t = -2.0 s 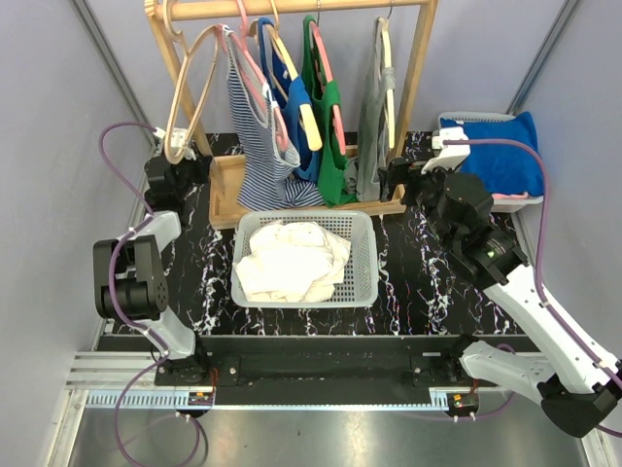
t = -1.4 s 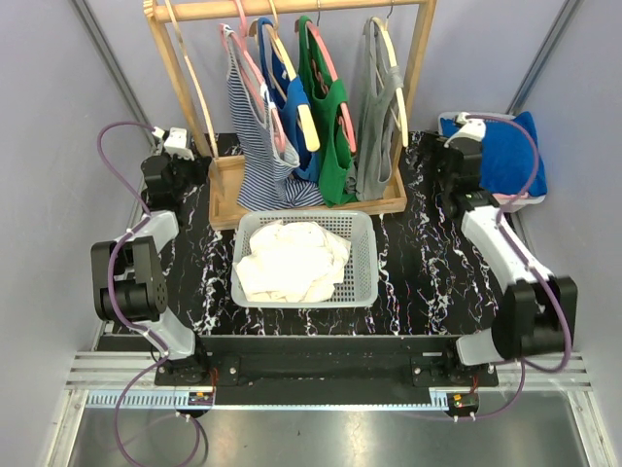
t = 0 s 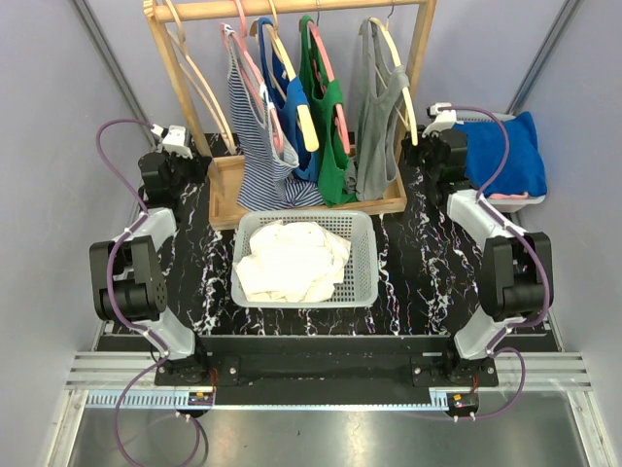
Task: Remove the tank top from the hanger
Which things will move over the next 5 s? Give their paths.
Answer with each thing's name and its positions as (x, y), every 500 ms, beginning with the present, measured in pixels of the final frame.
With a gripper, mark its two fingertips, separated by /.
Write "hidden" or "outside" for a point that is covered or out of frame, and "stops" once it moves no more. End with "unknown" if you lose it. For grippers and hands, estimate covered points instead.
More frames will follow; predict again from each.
pink plastic hanger: (256, 80) (256, 80) (257, 80) (259, 85) (259, 88) (259, 90) (259, 90) (259, 90) (257, 90) (256, 90) (265, 90)
robot's left gripper: (204, 157)/(209, 157) (204, 157)/(209, 157) (204, 156)/(209, 157) (207, 161)/(212, 162) (185, 158)/(215, 163) (139, 159)/(177, 163) (170, 181)/(200, 185) (184, 189)/(210, 195) stops
robot's right gripper: (403, 143)/(407, 143) (393, 124)/(411, 124) (397, 125)/(405, 124) (404, 136)/(411, 135) (400, 152)/(425, 156) (446, 141)/(476, 153) (334, 61)/(365, 42) (246, 93)/(271, 77) (237, 104)/(268, 87) (239, 119)/(270, 105) (270, 120)/(286, 115)

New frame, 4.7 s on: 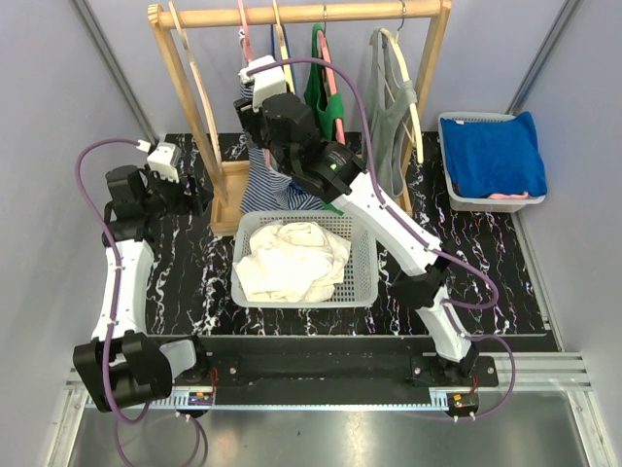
navy and white striped tank top: (272, 151) (279, 154) (284, 155) (283, 153) (281, 151) (277, 147) stops
pink plastic hanger: (256, 91) (271, 90) (281, 89) (276, 86) (273, 84) stops
robot's right gripper: (248, 118)/(270, 109) (279, 117)/(295, 111) (273, 109)/(288, 101) (261, 88)/(276, 78) (278, 42)/(278, 42) (247, 75)/(278, 58) (243, 74)/(272, 65) (239, 86)/(269, 79) (246, 87)/(277, 79) (255, 90)/(288, 81) (252, 91)/(285, 83)

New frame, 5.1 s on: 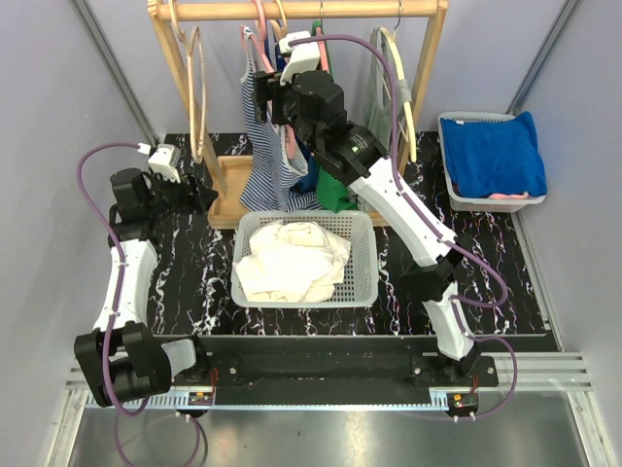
pink plastic hanger: (270, 84) (275, 84) (275, 84) (267, 83) (259, 82) (253, 84) stops
robot's left gripper: (194, 188)/(216, 192) (195, 189)/(217, 193) (197, 189)/(218, 192) (199, 192)/(220, 195) (199, 193)/(220, 196) (200, 194)/(220, 197) (199, 192)/(220, 195) (185, 187)/(208, 190) (106, 106)/(141, 109) (218, 29)/(242, 38) (241, 52)/(267, 58)
robot's right gripper: (253, 95)/(285, 87) (268, 100)/(283, 96) (261, 102)/(275, 96) (250, 85)/(263, 76) (245, 74)/(259, 65) (260, 29)/(260, 29) (198, 87)/(239, 67) (230, 75)/(268, 63) (281, 75)/(330, 61) (348, 89)/(400, 81) (357, 106)/(408, 100)

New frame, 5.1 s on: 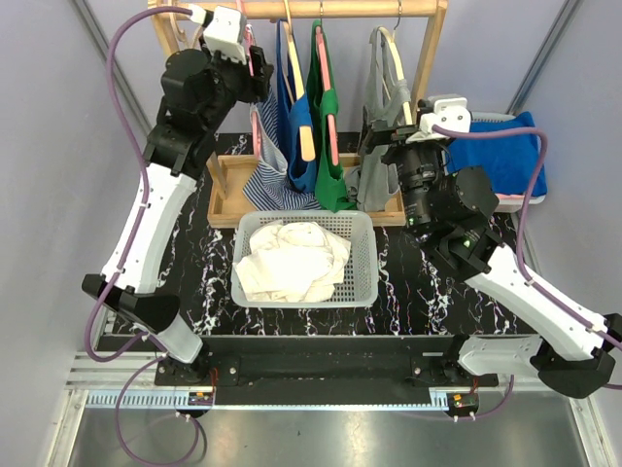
navy and white striped tank top: (272, 148) (272, 148) (275, 142) (273, 141) (266, 136) (242, 138) (231, 115) (233, 116) (259, 158) (285, 199) (287, 216)
pink plastic hanger: (253, 85) (253, 85) (256, 84) (254, 82) (241, 82) (209, 103) (163, 66) (148, 53) (208, 96) (267, 139) (278, 161)
robot's left gripper: (244, 58)/(270, 65) (247, 77)/(272, 82) (257, 88)/(262, 89) (252, 80)/(254, 81) (242, 81)/(244, 82) (202, 127)/(204, 127) (174, 79)/(177, 81) (143, 88)/(146, 91) (223, 129)/(225, 131) (243, 159)/(245, 162) (246, 183)/(247, 185)
robot's right gripper: (366, 105)/(417, 99) (374, 109)/(424, 104) (383, 109)/(434, 106) (381, 113)/(431, 109) (378, 115)/(427, 112) (380, 111)/(429, 109) (371, 112)/(420, 108) (369, 113)/(417, 109) (402, 107)/(452, 105) (364, 116)/(410, 105) (329, 158)/(365, 145)

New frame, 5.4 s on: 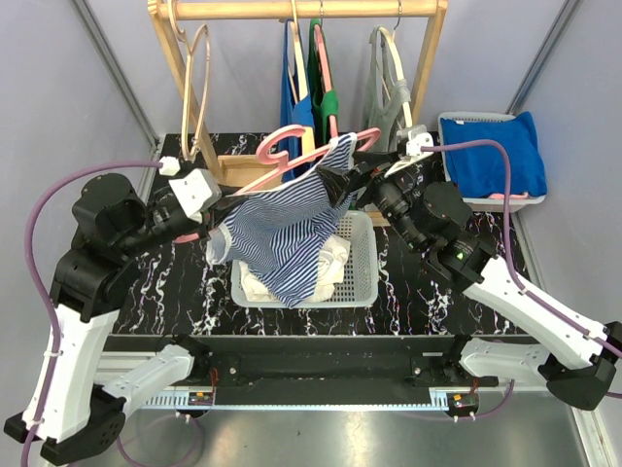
pink plastic hanger: (279, 175) (277, 187) (280, 191) (280, 181) (279, 176) (278, 175) (279, 179) (279, 181) (279, 181) (282, 181) (287, 181)
robot's left gripper: (247, 192)/(249, 194) (243, 210)/(244, 213) (248, 207)/(249, 209) (248, 194)/(250, 197) (248, 193)/(250, 195) (248, 194)/(250, 196) (248, 199)/(249, 201) (248, 200)/(250, 202) (248, 200)/(249, 202) (250, 199)/(251, 201) (255, 199)/(256, 201)
robot's right gripper: (318, 166)/(353, 152) (319, 169)/(351, 155) (320, 176)/(344, 163) (347, 173)/(352, 171) (330, 178)/(359, 167) (313, 179)/(334, 167) (315, 177)/(331, 167) (302, 168)/(322, 158) (311, 165)/(316, 163) (340, 155)/(340, 155) (383, 138)/(383, 138)

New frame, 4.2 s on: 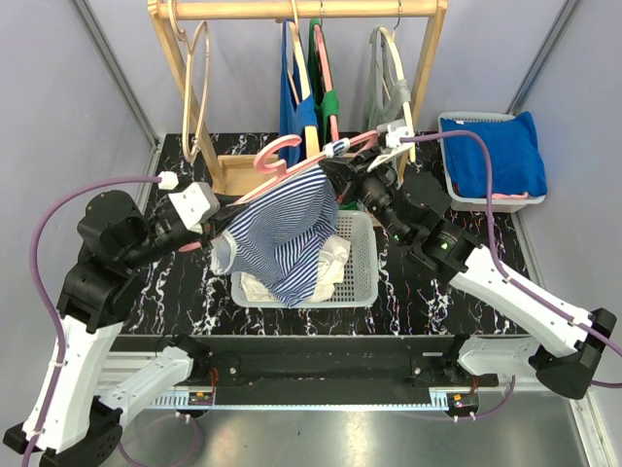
navy and white striped tank top: (281, 228) (290, 223) (289, 233) (289, 244) (290, 255) (290, 255) (295, 258) (312, 265) (320, 266) stops
pink plastic hanger: (280, 181) (285, 181) (283, 187) (287, 206) (294, 224) (296, 224) (304, 231) (323, 250) (333, 252) stops
robot's left gripper: (248, 200)/(249, 202) (252, 198)/(254, 200) (248, 205)/(249, 207) (246, 208)/(248, 210) (255, 236)/(255, 238) (256, 234)/(257, 236) (257, 233)/(258, 235) (265, 218)/(269, 240) (272, 221)/(277, 249) (312, 236)/(313, 259) (334, 216)/(336, 227)
robot's right gripper: (323, 159)/(323, 159) (350, 152)/(350, 152) (445, 133)/(445, 133) (396, 155)/(430, 151) (364, 189)/(385, 160) (347, 223)/(353, 199) (348, 214)/(348, 211) (343, 215)/(343, 214) (343, 214)/(343, 214) (350, 226)/(351, 221) (361, 228)/(362, 223)

